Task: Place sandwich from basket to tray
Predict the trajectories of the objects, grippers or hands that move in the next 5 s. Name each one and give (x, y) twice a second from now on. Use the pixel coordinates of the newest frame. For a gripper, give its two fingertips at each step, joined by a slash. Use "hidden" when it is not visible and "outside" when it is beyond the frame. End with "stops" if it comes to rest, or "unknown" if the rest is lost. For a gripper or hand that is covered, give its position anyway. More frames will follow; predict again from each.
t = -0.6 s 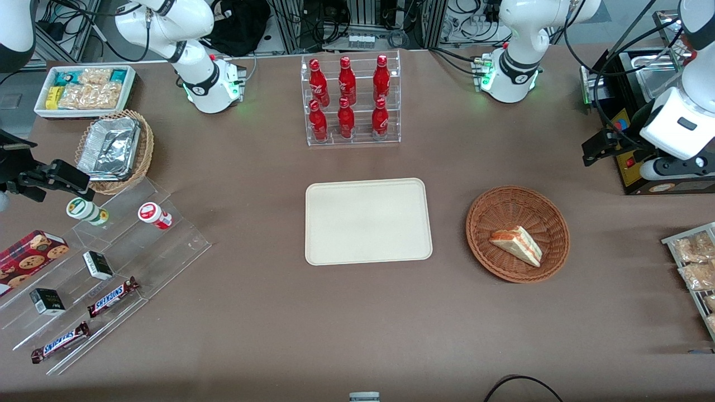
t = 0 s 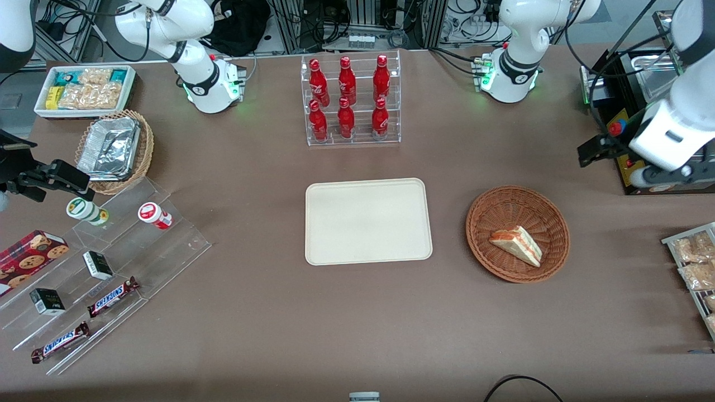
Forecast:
triangular sandwich: (517, 245) (517, 245) (517, 245) (517, 245) (517, 245) (518, 244) (531, 243) (497, 232) (434, 218) (395, 213) (369, 211)
gripper: (581, 164)/(626, 159) (540, 214)/(574, 200) (526, 230)/(545, 206) (517, 238)/(533, 212) (512, 243)/(527, 218) (513, 243)/(522, 227) (528, 239)/(531, 235) (504, 225)/(508, 221) (427, 200)/(431, 198) (377, 199)/(381, 198) (366, 197)/(370, 197)

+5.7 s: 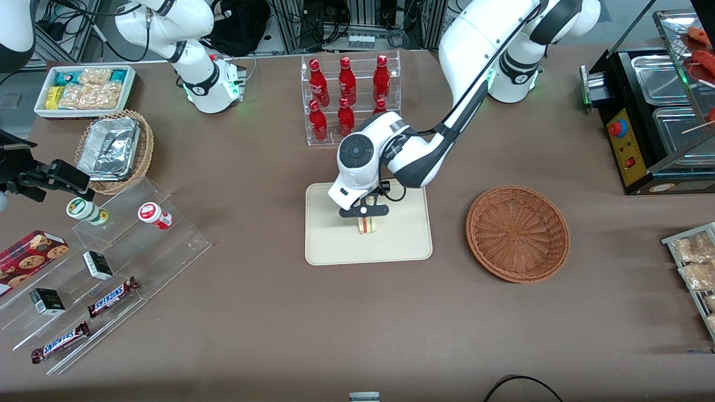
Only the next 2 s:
gripper: (357, 198)/(374, 197) (401, 198)/(436, 185) (518, 175)/(561, 163) (585, 143)/(633, 141) (594, 139)/(642, 139)

